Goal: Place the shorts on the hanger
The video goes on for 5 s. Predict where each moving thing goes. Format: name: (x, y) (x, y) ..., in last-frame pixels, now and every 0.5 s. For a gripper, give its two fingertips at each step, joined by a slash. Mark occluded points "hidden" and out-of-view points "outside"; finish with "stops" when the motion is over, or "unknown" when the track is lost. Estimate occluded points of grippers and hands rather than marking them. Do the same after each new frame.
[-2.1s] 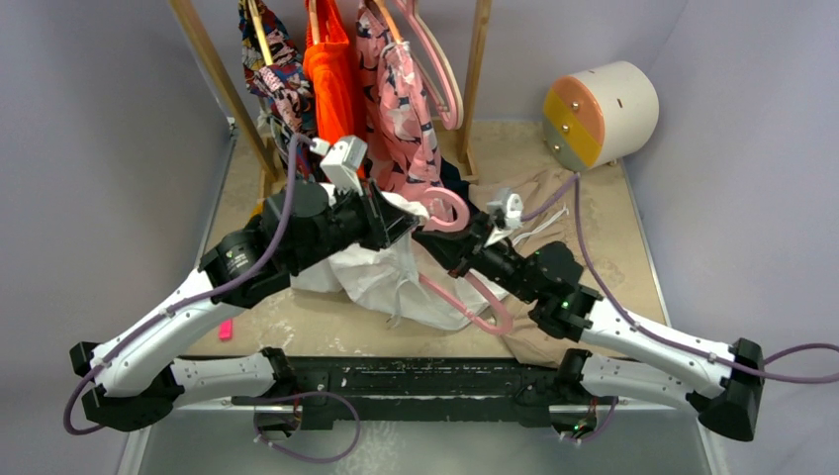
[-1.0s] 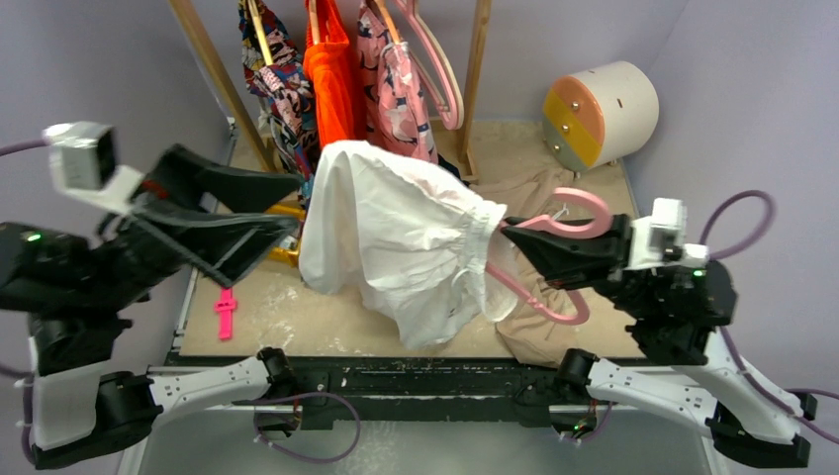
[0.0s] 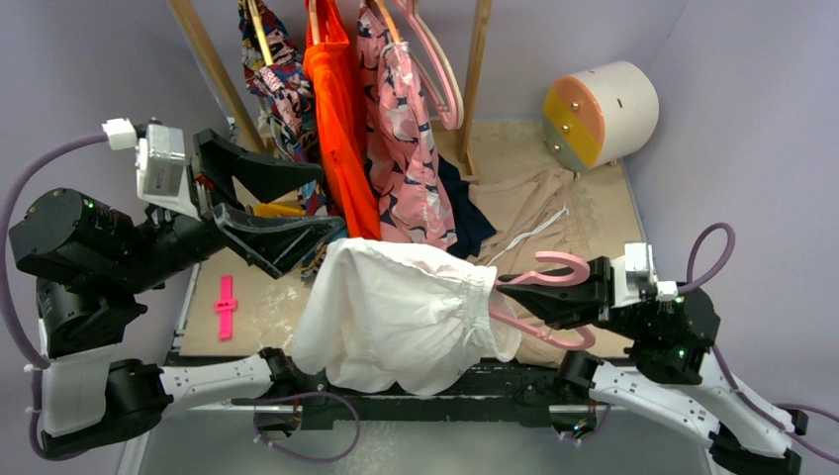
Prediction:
pink plastic hanger: (476, 294) (485, 307) (476, 306) (469, 305) (465, 305) (464, 303) (463, 302) (462, 303) (460, 306) stops
robot's left gripper: (328, 168)/(347, 211) (427, 215)/(435, 255) (433, 241)/(438, 278) (433, 272)/(436, 296) (439, 286)/(440, 292) (450, 276)/(451, 302) (424, 243)/(428, 290) (422, 258)/(427, 301) (436, 274)/(440, 307) (443, 292)/(444, 307) (441, 303)/(441, 305)
robot's right gripper: (497, 282)/(497, 282) (507, 292)/(507, 292) (487, 288)/(487, 288) (472, 287)/(472, 287) (465, 290)/(465, 290) (460, 288)/(460, 288) (464, 287)/(464, 287) (462, 291)/(462, 291) (456, 294)/(456, 294) (450, 296)/(450, 296) (448, 298)/(448, 298)

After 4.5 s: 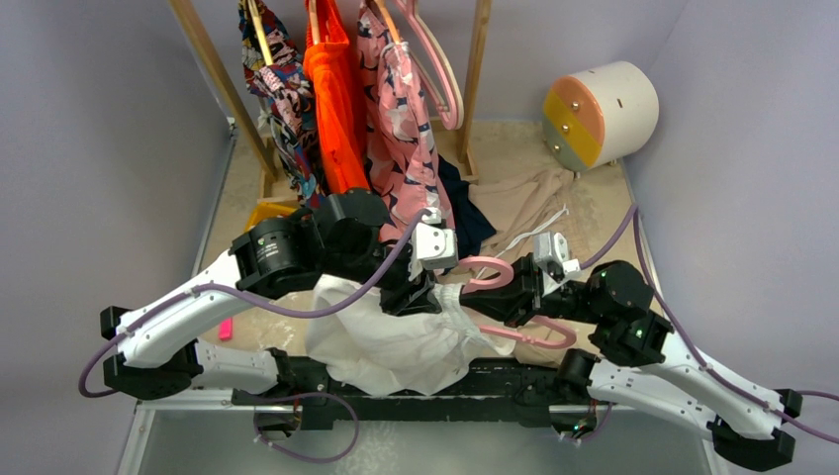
white shorts: (400, 329) (397, 331) (397, 332) (397, 333) (384, 324) (356, 279) (376, 260) (370, 294) (368, 296) (368, 299) (373, 308)
pink plastic hanger: (458, 308) (456, 308) (455, 308) (449, 295) (414, 266) (361, 200) (409, 168) (377, 214) (377, 212) (378, 218) (383, 241)
robot's left gripper: (443, 292)/(444, 307) (441, 303)/(441, 305) (438, 296)/(439, 308) (433, 296)/(434, 298) (396, 265)/(397, 267) (330, 214)/(331, 217) (370, 174)/(371, 177) (362, 228)/(363, 229) (361, 224)/(362, 225) (362, 224)/(363, 225) (362, 235)/(363, 237)
robot's right gripper: (450, 296)/(450, 296) (448, 298)/(448, 298) (447, 300)/(447, 300) (452, 305)/(452, 285) (486, 297)/(490, 263) (528, 255)/(542, 232) (515, 243)/(540, 223) (486, 261)/(507, 241) (452, 262)/(468, 255) (449, 263)/(458, 259) (469, 252)/(469, 252)

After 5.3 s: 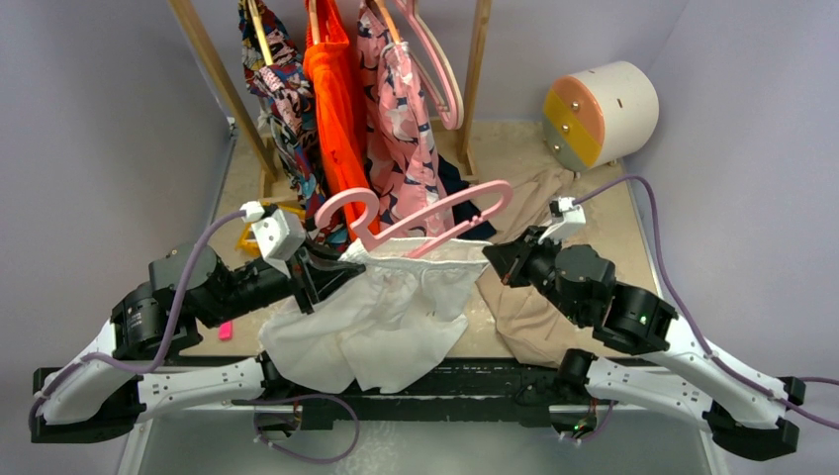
white shorts: (375, 314) (375, 320) (374, 321) (378, 319) (398, 306) (411, 295) (418, 286) (412, 268) (401, 256) stops
pink plastic hanger: (385, 253) (381, 272) (378, 281) (385, 284) (401, 279) (408, 271) (412, 264) (389, 257) (369, 250) stops
robot's left gripper: (366, 259)/(367, 261) (362, 279)/(363, 281) (361, 289)/(362, 290) (364, 293)/(365, 294) (390, 285)/(391, 286) (400, 265)/(401, 267) (398, 272)/(398, 274) (381, 276)/(382, 278) (344, 263)/(345, 265) stops
robot's right gripper: (488, 248)/(488, 248) (505, 244)/(505, 244) (508, 245)/(508, 245) (512, 241)/(512, 241) (462, 223)/(462, 223) (427, 191)/(427, 191) (403, 222)/(416, 208) (457, 212)/(479, 187) (502, 224)/(527, 204) (473, 221)/(497, 201) (459, 217)/(471, 209)

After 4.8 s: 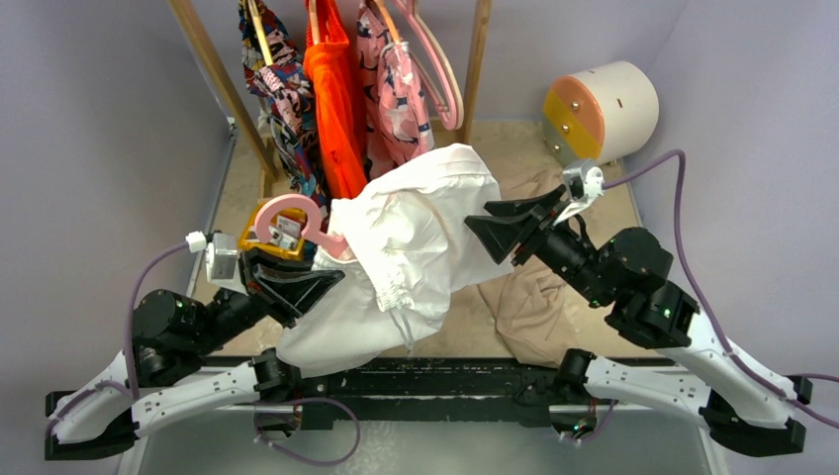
white shorts: (395, 257) (398, 258) (426, 266) (428, 280) (419, 298) (423, 325) (427, 329) (433, 331) (435, 332) (437, 328) (449, 296)
pink plastic hanger: (364, 251) (369, 251) (401, 260) (405, 267) (411, 279) (427, 300) (432, 306) (437, 310) (439, 311) (443, 305) (468, 266)
robot's left gripper: (343, 265)/(344, 267) (346, 266)/(347, 268) (373, 272)/(374, 274) (378, 276)/(379, 278) (393, 284)/(394, 286) (409, 301)/(410, 302) (419, 307)/(419, 309) (421, 308)/(421, 310) (422, 308)/(423, 310) (419, 301)/(420, 310) (297, 211)/(312, 242)
robot's right gripper: (465, 218)/(481, 206) (471, 211)/(471, 211) (515, 195)/(515, 195) (520, 219)/(543, 210) (504, 223)/(523, 196) (445, 268)/(452, 234) (433, 282)/(434, 259) (432, 291)/(431, 280) (432, 294)/(431, 281) (429, 283)/(429, 282) (485, 243)/(485, 243)

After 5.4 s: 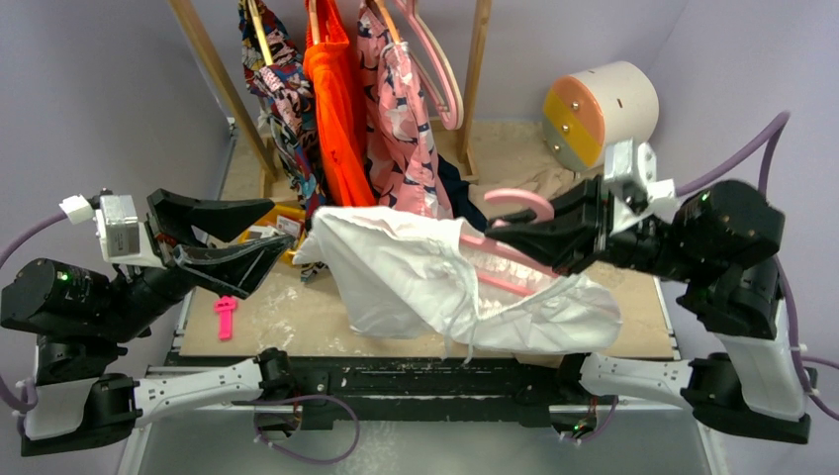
white shorts: (448, 281) (440, 311) (446, 318) stops
pink plastic hanger: (473, 255) (459, 273) (461, 277) (463, 280) (465, 282) (465, 279) stops
robot's left gripper: (276, 200)/(293, 229) (259, 192)/(275, 222) (378, 233)/(391, 260) (395, 245)/(405, 268) (403, 259)/(405, 264) (384, 258)/(385, 259) (370, 250)/(378, 265) (412, 250)/(420, 275) (418, 246)/(426, 271) (432, 255)/(437, 274) (421, 259)/(421, 259)
robot's right gripper: (489, 227)/(489, 227) (473, 245)/(473, 244) (453, 253)/(453, 252) (454, 255)/(454, 255) (457, 257)/(457, 257) (458, 256)/(458, 256) (459, 253)/(459, 253) (455, 253)/(455, 252) stops

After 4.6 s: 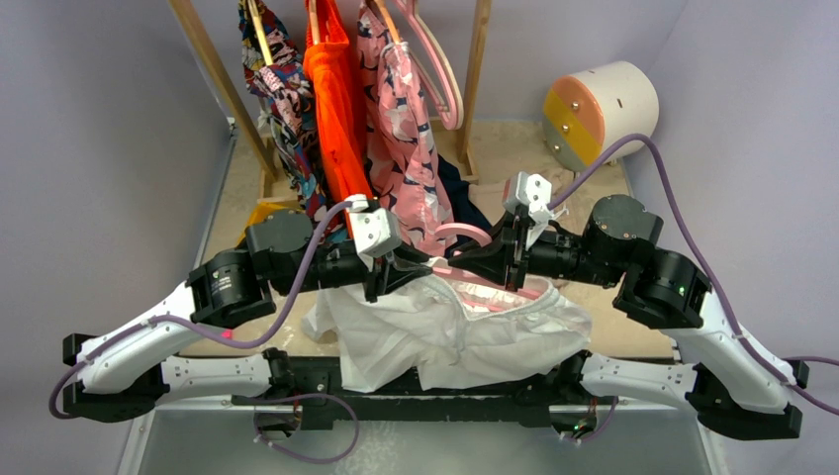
pink plastic hanger: (458, 279) (460, 277) (465, 267) (468, 266) (475, 277) (482, 290) (456, 277) (461, 286) (456, 293) stops
robot's left gripper: (432, 260)/(434, 266) (413, 258)/(413, 258) (386, 252)/(386, 252) (363, 233)/(375, 269) (336, 226)/(353, 259) (364, 233)/(377, 260) (345, 205)/(360, 246) (427, 249)/(433, 293) (443, 269)/(445, 299) (444, 291)/(444, 292) (431, 287)/(431, 288)
robot's right gripper: (451, 257)/(451, 257) (454, 254)/(454, 253) (466, 240)/(466, 240) (469, 241)/(469, 241) (481, 260)/(481, 260) (490, 270)/(490, 270) (454, 251)/(454, 251) (461, 265)/(461, 265) (455, 275)/(455, 275) (457, 276)/(457, 276) (459, 294)/(460, 266)

